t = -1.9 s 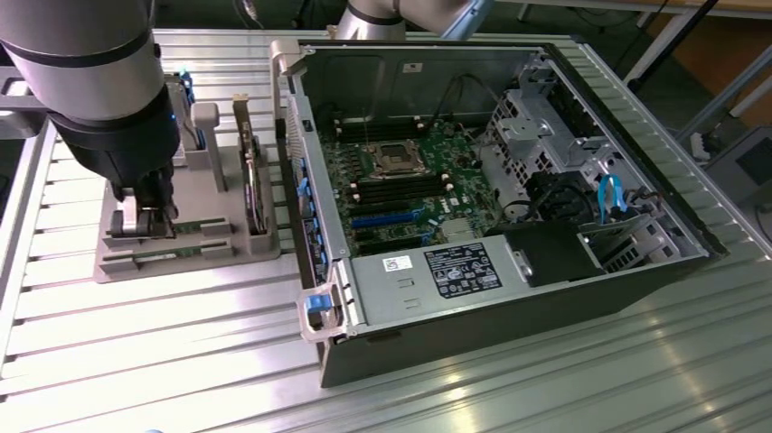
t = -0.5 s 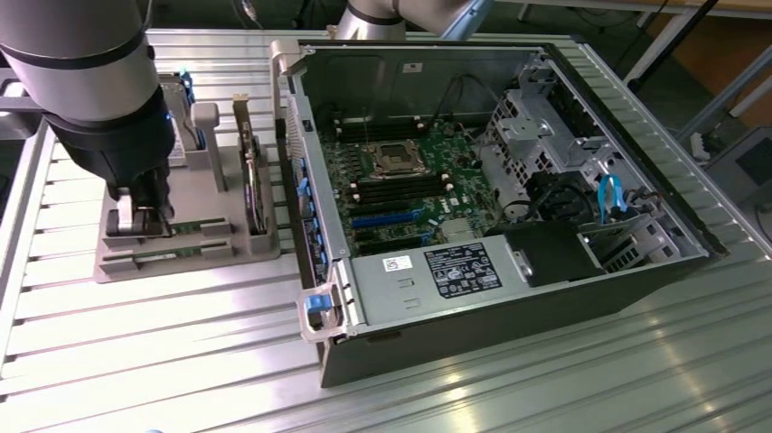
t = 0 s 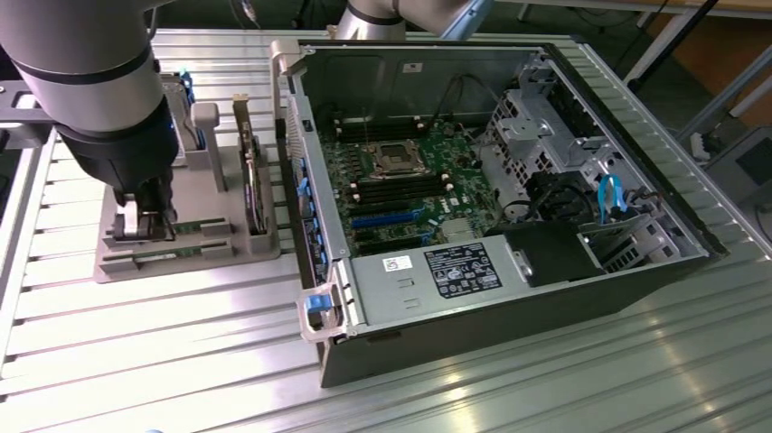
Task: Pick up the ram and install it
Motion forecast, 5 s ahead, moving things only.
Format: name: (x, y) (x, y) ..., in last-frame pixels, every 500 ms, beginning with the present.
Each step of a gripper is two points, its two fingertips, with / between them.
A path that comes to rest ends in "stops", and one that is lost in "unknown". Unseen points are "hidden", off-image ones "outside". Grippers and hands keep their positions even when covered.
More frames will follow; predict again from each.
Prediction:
gripper: (137, 233)/(134, 249) (139, 237)/(136, 252) (140, 241)/(138, 256) (142, 245)/(139, 260) (144, 247)/(142, 262) (144, 249)/(142, 263) (145, 253)/(143, 267) (144, 259)/(144, 260) (145, 259)/(144, 260) (143, 256)/(143, 257) (139, 251)/(139, 252)

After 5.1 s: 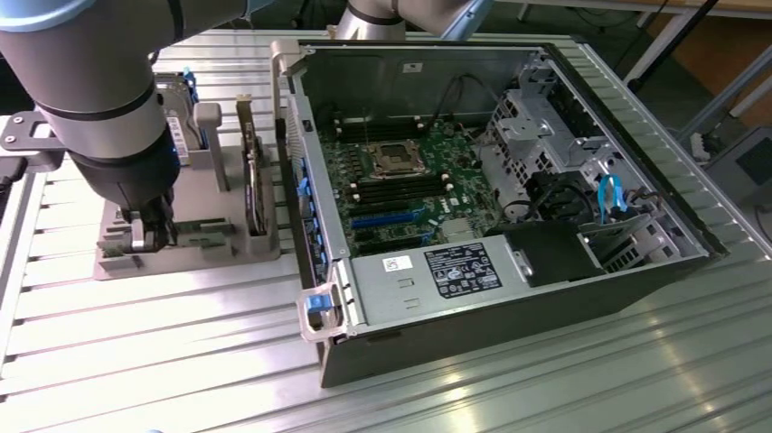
green RAM stick: (162, 243) (159, 237) (156, 232) (153, 228) (150, 224) (144, 213) (139, 205) (136, 199) (133, 194) (129, 188) (126, 181)
gripper: (139, 250)/(138, 251) (135, 244)/(135, 245) (131, 238)/(131, 239) (129, 235)/(129, 236) (126, 230)/(125, 231) (119, 220)/(119, 221) (113, 211)/(113, 212) (110, 205)/(109, 207) (107, 201)/(106, 202) (103, 196)/(103, 197) (99, 189)/(99, 190)

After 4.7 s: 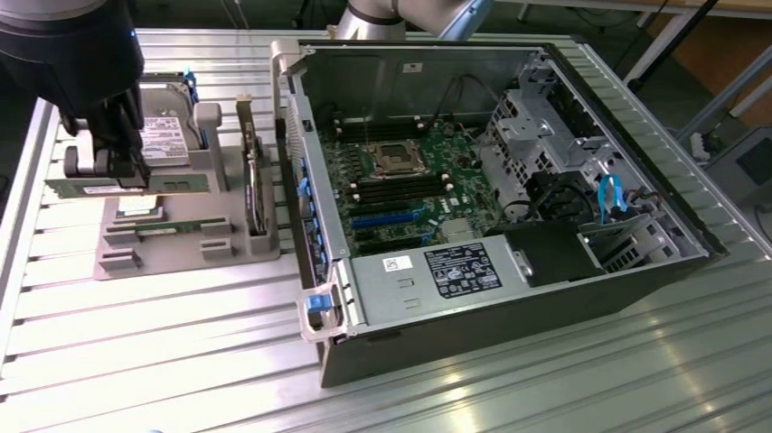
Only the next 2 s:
green RAM stick: (128, 185) (124, 178) (122, 172) (123, 165) (124, 158)
gripper: (101, 193)/(101, 194) (98, 187)/(97, 189) (91, 177)/(91, 179) (84, 166)/(83, 167) (92, 165)/(91, 166)

